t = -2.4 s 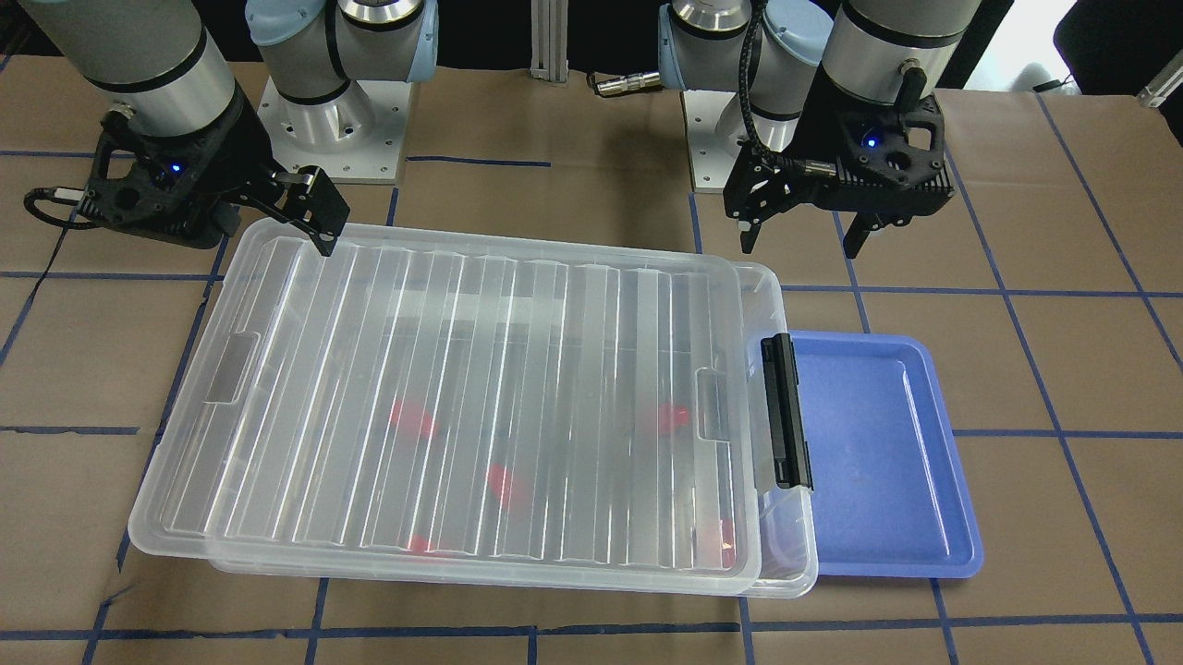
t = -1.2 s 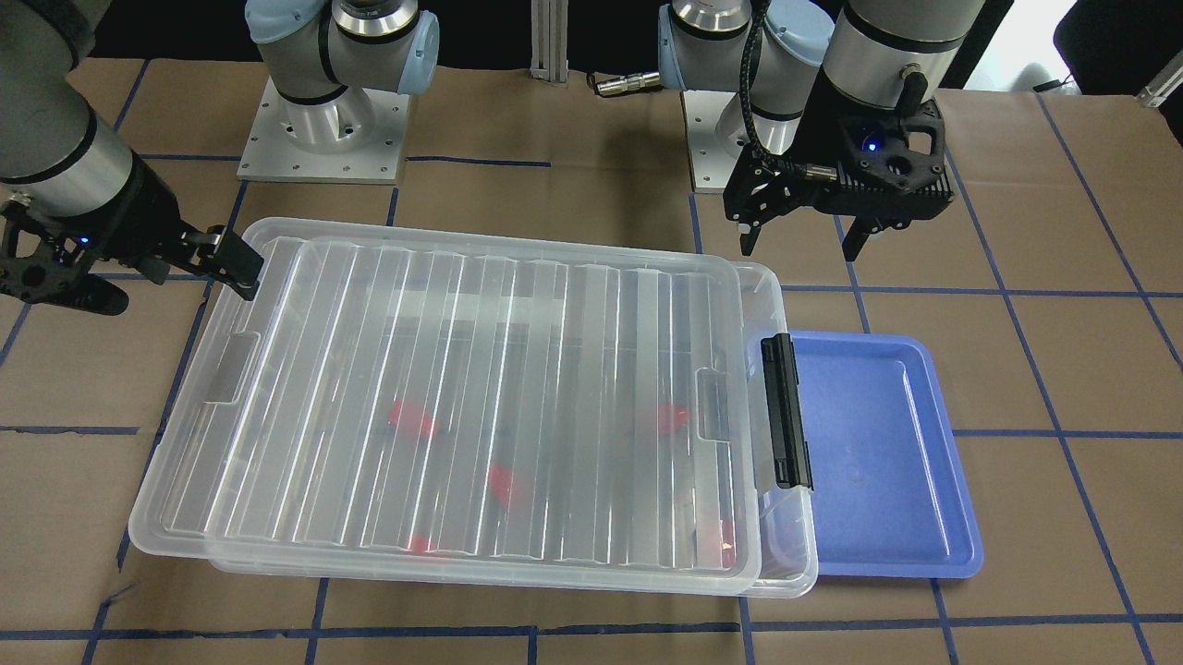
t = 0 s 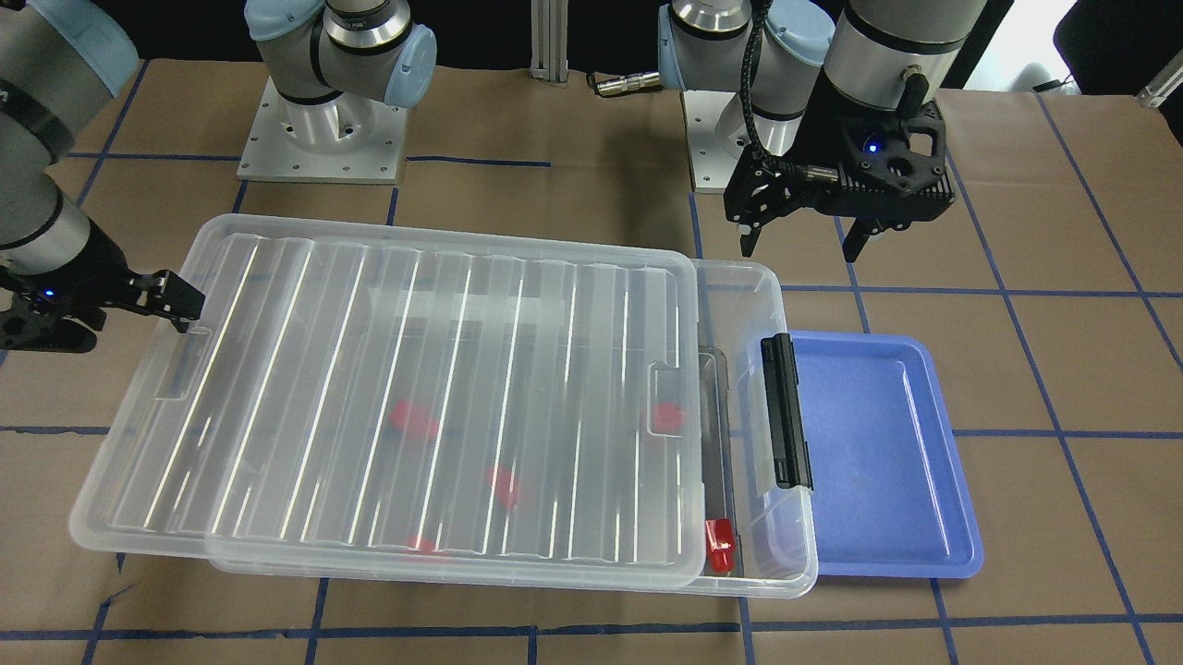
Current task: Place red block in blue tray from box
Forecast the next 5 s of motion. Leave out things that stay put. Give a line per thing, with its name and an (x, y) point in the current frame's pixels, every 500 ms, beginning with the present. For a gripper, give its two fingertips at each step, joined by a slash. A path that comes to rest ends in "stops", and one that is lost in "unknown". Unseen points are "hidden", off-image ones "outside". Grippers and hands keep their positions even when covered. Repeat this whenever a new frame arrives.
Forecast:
clear ribbed plastic lid: (407, 393) (337, 386) (288, 381) stops
red block: (665, 419) (665, 419) (665, 419) (665, 419) (665, 419) (665, 419) (665, 419) (676, 413) (695, 403) (713, 393) (754, 404)
robot's left gripper: (841, 257)/(748, 252) (841, 257)/(748, 252) (829, 275)/(739, 255) (786, 315)/(725, 260) (748, 382)/(717, 316) (690, 434)/(671, 371) (679, 445)/(663, 384) (674, 450)/(660, 397) (673, 441)/(667, 417) (715, 415)/(706, 388) (857, 400)/(843, 370)
robot's right gripper: (185, 327)/(104, 322) (81, 316)/outside (56, 292)/outside (164, 254)/(79, 231) (294, 253)/(217, 223) (305, 255)/(225, 226) (303, 258)/(221, 231) (303, 260)/(222, 232) (305, 262)/(221, 237) (306, 263)/(222, 238) (284, 263)/(197, 240)

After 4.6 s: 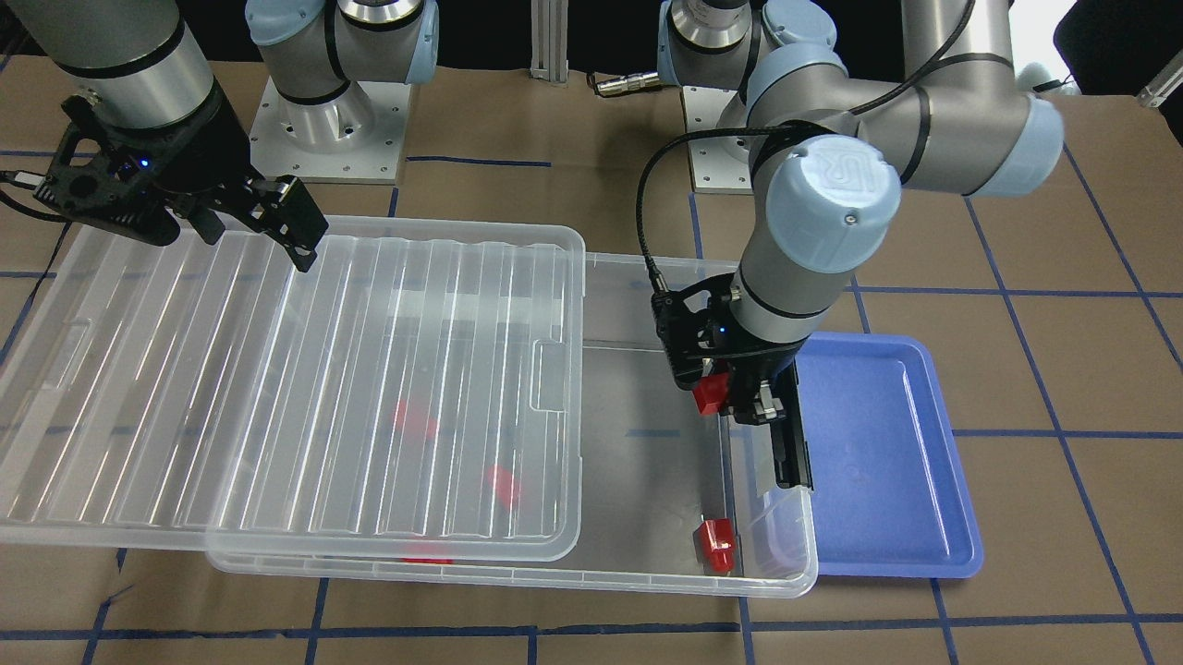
clear ribbed plastic lid: (288, 381) (288, 381) (288, 381) (288, 381) (288, 381) (318, 382) (368, 385) (425, 384) (476, 377) (517, 368) (558, 360)
clear plastic box with black latch: (519, 417) (519, 417) (519, 417) (519, 417) (519, 417) (519, 417) (519, 417) (519, 417) (535, 417) (561, 415) (588, 414)
blue tray: (871, 453) (871, 453) (871, 453) (871, 453) (871, 453) (871, 453) (871, 453) (871, 453) (880, 454) (897, 457) (915, 460)
red block: (715, 392) (759, 406) (803, 420) (847, 434) (847, 441) (847, 443) (847, 443) (847, 443) (858, 444) (877, 444) (896, 445)
red block: (717, 543) (717, 543) (717, 543) (717, 543) (717, 543) (717, 543) (717, 543) (717, 543) (730, 542) (752, 540) (773, 538)
red block: (414, 419) (414, 419) (414, 419) (414, 419) (414, 419) (414, 419) (414, 419) (414, 419) (428, 418) (453, 415) (477, 412)
red block: (501, 486) (501, 486) (501, 486) (501, 486) (501, 486) (501, 486) (501, 486) (501, 486) (515, 485) (541, 484) (566, 482)
red block: (427, 550) (427, 550) (427, 550) (427, 550) (427, 550) (427, 550) (427, 550) (427, 550) (441, 548) (465, 544) (489, 540)
robot's left gripper: (728, 411)/(718, 384) (871, 401)/(858, 371) (901, 421)/(892, 393) (855, 444)/(849, 420) (856, 463)/(845, 422) (890, 435)/(866, 366) (899, 367)/(845, 297) (843, 303)/(754, 265) (839, 256)/(744, 246) stops
robot's right gripper: (306, 263)/(222, 238) (262, 263)/(173, 242) (24, 265)/outside outside (37, 289)/outside (68, 305)/outside (110, 318)/(39, 310) (155, 330)/(86, 320) (214, 340)/(149, 327) (261, 337)/(190, 326) (301, 308)/(206, 304)

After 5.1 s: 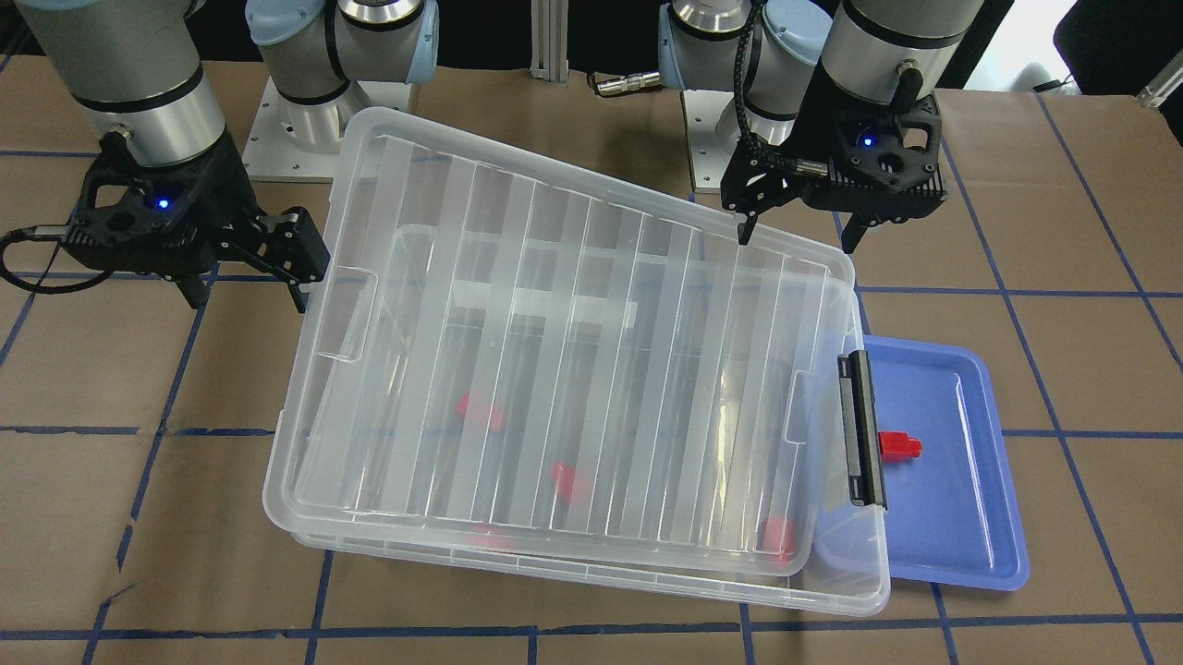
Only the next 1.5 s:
robot's right gripper: (302, 306)/(206, 302) (294, 303)/(191, 302) (219, 295)/(91, 299) (291, 280)/(187, 272)

